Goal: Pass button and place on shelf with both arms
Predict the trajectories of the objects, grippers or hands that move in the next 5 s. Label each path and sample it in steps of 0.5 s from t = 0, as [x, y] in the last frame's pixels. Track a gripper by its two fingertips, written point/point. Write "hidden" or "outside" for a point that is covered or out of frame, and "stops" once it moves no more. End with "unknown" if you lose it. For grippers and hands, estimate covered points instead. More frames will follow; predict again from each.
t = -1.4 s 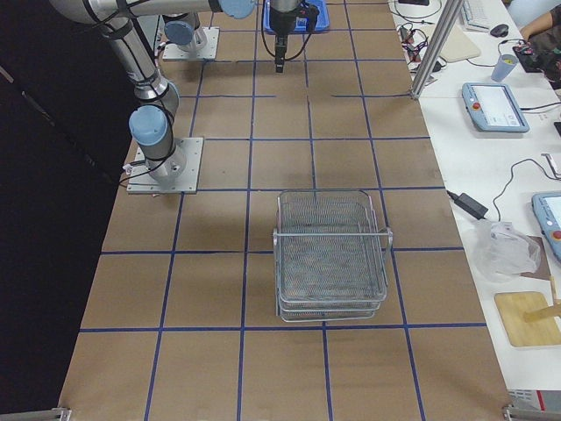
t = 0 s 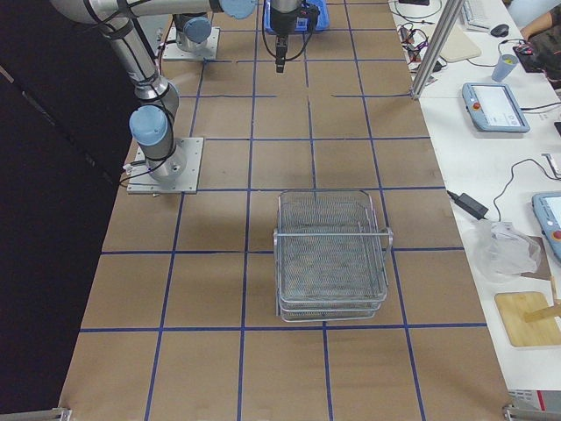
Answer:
black two-finger gripper: [280, 72]/[280, 68] [280, 72]/[280, 68] [280, 72]/[280, 68] [281, 72]/[281, 68] [284, 71]/[286, 67] [288, 70]/[290, 66] [296, 69]/[299, 65] [312, 68]/[318, 63] [308, 63]/[326, 61] [296, 57]/[325, 58] [294, 54]/[320, 56]

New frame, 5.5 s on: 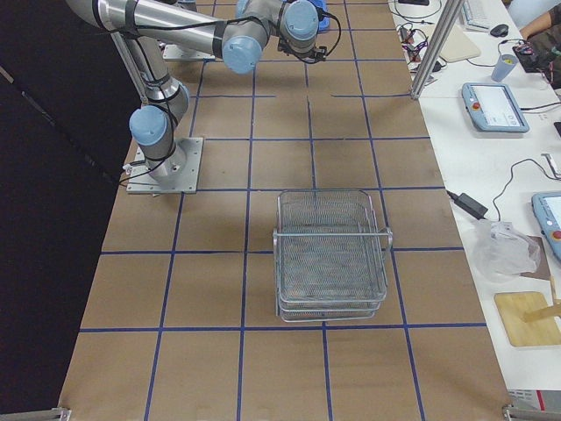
red and blue push button: hidden [295, 44] [295, 44] [295, 44] [295, 44] [293, 43] [291, 43] [292, 45] [292, 48] [293, 51] [301, 86]
black two-finger gripper: [292, 51]/[316, 54] [286, 44]/[307, 46] [287, 43]/[304, 45] [289, 44]/[303, 45] [289, 44]/[301, 44] [288, 43]/[299, 44] [286, 42]/[298, 43] [286, 44]/[298, 45] [286, 47]/[298, 47] [287, 50]/[299, 50] [298, 87]/[305, 84]

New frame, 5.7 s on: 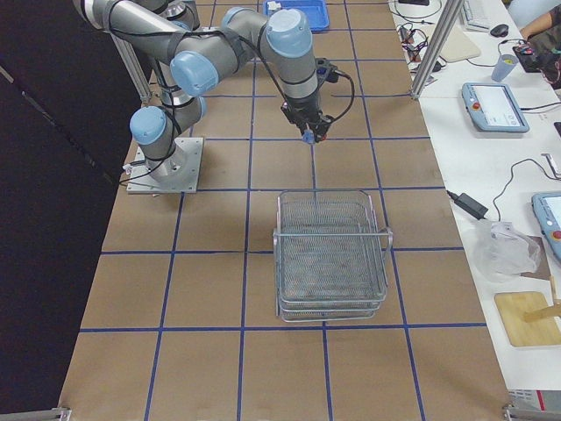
red and blue push button: [312, 137] [318, 166] [324, 188] [327, 197] [325, 201] [322, 205] stops
black two-finger gripper: [315, 140]/[315, 133] [321, 170]/[322, 163] [326, 193]/[327, 186] [329, 202]/[330, 195] [321, 197]/[321, 190] [308, 186]/[309, 180] [297, 166]/[298, 160] [290, 118]/[290, 113] [283, 86]/[284, 82] [277, 82]/[277, 78] [271, 77]/[271, 73]

